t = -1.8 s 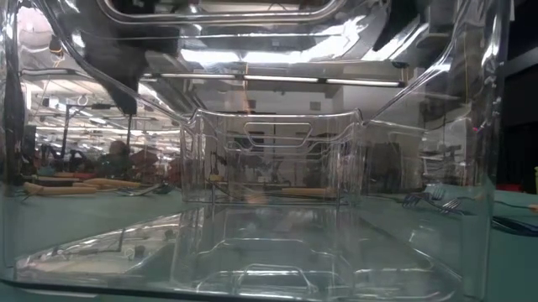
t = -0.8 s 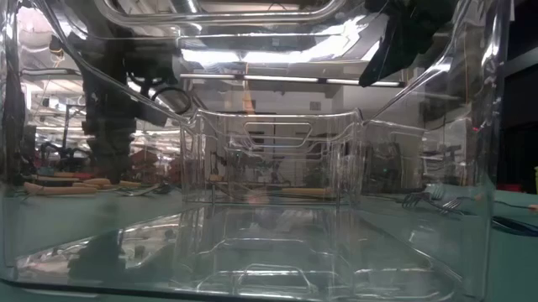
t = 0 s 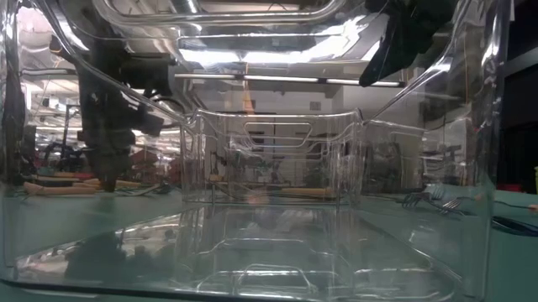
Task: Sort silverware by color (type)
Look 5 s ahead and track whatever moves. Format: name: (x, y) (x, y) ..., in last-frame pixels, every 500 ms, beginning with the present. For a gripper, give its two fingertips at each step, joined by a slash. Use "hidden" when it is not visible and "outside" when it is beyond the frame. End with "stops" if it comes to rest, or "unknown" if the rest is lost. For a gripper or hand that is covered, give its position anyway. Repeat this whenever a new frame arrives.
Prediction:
wooden-handled fork: (92, 191) (92, 191) (92, 191) (92, 191) (92, 191) (92, 191) (92, 191) (92, 191) (95, 190) (115, 167) (165, 114)
robot's left gripper: (108, 191)/(109, 193) (109, 192)/(110, 194) (109, 192)/(110, 193) (110, 192)/(110, 193) (110, 192)/(110, 192) (130, 171)/(130, 171) (111, 182)/(113, 183) (106, 196)/(110, 197) (108, 196)/(109, 197) (138, 173)/(139, 172) (177, 112)/(178, 111)
robot's right gripper: (363, 82)/(362, 85) (363, 83)/(363, 85) (363, 82)/(363, 85) (363, 82)/(363, 85) (363, 82)/(363, 85) (363, 83)/(362, 85) (363, 83)/(362, 85) (363, 83)/(362, 85) (363, 83)/(362, 85) (362, 82)/(362, 85) (338, 55)/(339, 60)

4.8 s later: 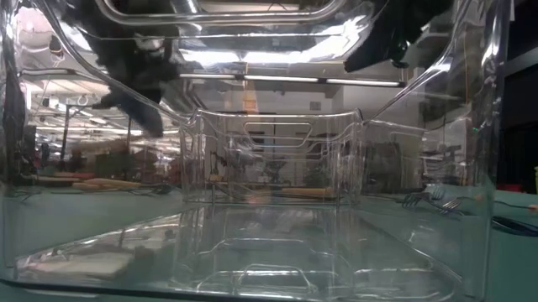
wooden-handled fork: (140, 138) (213, 68) (247, 41) (271, 35) (274, 33) (276, 31) (280, 35) (283, 37) (288, 40) (296, 51) (305, 99)
robot's left gripper: (160, 136)/(160, 136) (225, 61)/(225, 61) (255, 26)/(255, 25) (271, 25)/(272, 24) (274, 10)/(274, 9) (274, 7)/(274, 6) (274, 9)/(275, 6) (275, 8)/(276, 4) (274, 34)/(279, 23) (264, 65)/(269, 55) (262, 63)/(266, 53)
robot's right gripper: (347, 66)/(348, 70) (316, 20)/(318, 27) (299, 6)/(302, 15) (278, 21)/(287, 39) (272, 26)/(283, 43) (267, 32)/(277, 47) (272, 42)/(272, 44) (272, 43)/(272, 44) (281, 48)/(282, 49) (297, 69)/(297, 69) (310, 98)/(311, 98)

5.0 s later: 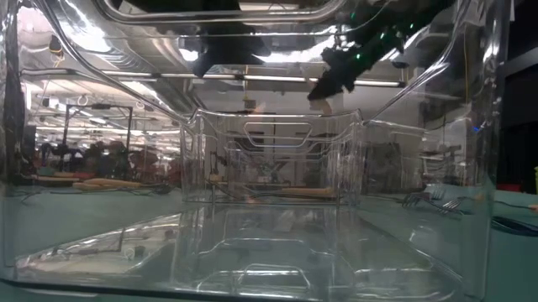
wooden-handled fork: (306, 102) (299, 151) (293, 170) (293, 171) (293, 172) (293, 173) (293, 173) (290, 183) (288, 190) stops
robot's left gripper: (262, 63)/(266, 53) (262, 63)/(266, 53) (261, 65)/(266, 55) (261, 65)/(266, 55) (261, 65)/(266, 55) (261, 65)/(266, 55) (261, 65)/(266, 55) (261, 65)/(266, 55) (261, 65)/(266, 55) (260, 62)/(264, 53) (225, 61)/(228, 55)
robot's right gripper: (310, 101)/(310, 101) (305, 145)/(305, 146) (304, 165)/(304, 166) (304, 167)/(305, 167) (306, 169)/(306, 169) (303, 167)/(304, 167) (303, 167)/(304, 167) (303, 167)/(304, 167) (302, 166)/(304, 167) (302, 164)/(303, 165) (292, 119)/(293, 122)

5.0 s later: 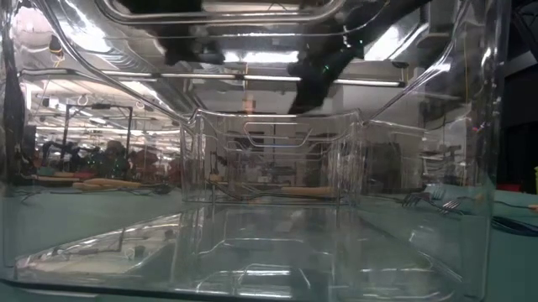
robot's left gripper: (221, 64)/(223, 57) (173, 97)/(175, 95) (145, 146)/(148, 146) (120, 178)/(123, 180) (126, 181)/(129, 181) (126, 181)/(128, 182) (121, 189)/(122, 190) (119, 196)/(120, 198) stops
robot's right gripper: (289, 116)/(291, 119) (264, 87)/(265, 90) (286, 30)/(284, 36) outside outside outside outside outside outside/(371, 6) (400, 34)/(396, 40) (405, 81)/(403, 86)

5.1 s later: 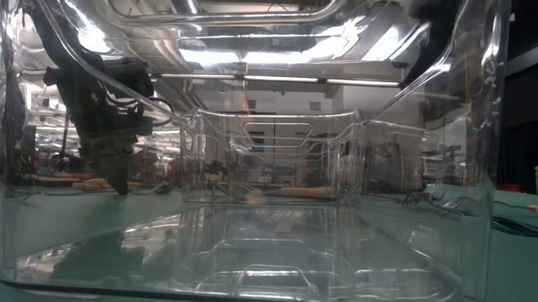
iridescent metal fork: (119, 190) (128, 184) (157, 143) (189, 64) (202, 4) hidden hidden hidden (293, 4) (287, 37) (276, 103)
robot's left gripper: (119, 198)/(119, 198) (130, 186)/(130, 186) (157, 147)/(158, 146) (193, 64)/(193, 63) (194, 21)/(195, 20) outside outside (276, 13)/(277, 12) outside (288, 43)/(288, 43) (289, 110)/(289, 110)

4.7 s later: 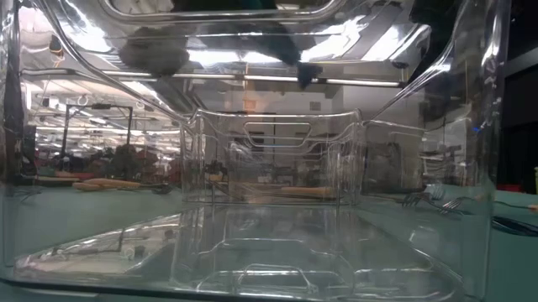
iridescent metal fork: (284, 59) (271, 133) (266, 169) (262, 205) (261, 220) stops
clear plastic bin: (256, 153) (256, 153) (268, 153) (280, 153) (284, 153) stops
robot's left gripper: (294, 67)/(294, 67) (289, 137)/(289, 137) (284, 159)/(286, 157) (281, 161)/(291, 154) (296, 119)/(306, 110) (295, 10)/outside (275, 23)/(277, 17) (267, 63)/(268, 60) (263, 72)/(264, 69) (264, 69)/(265, 66) (263, 66)/(265, 63)
robot's right gripper: (405, 90)/(403, 95) (405, 90)/(403, 95) (405, 90)/(403, 95) (405, 91)/(403, 95) (405, 91)/(403, 95) (406, 91)/(403, 95) (391, 87)/(397, 91) (408, 127)/(420, 130) (419, 164)/(433, 165) (423, 192)/(437, 191) (420, 203)/(435, 202)

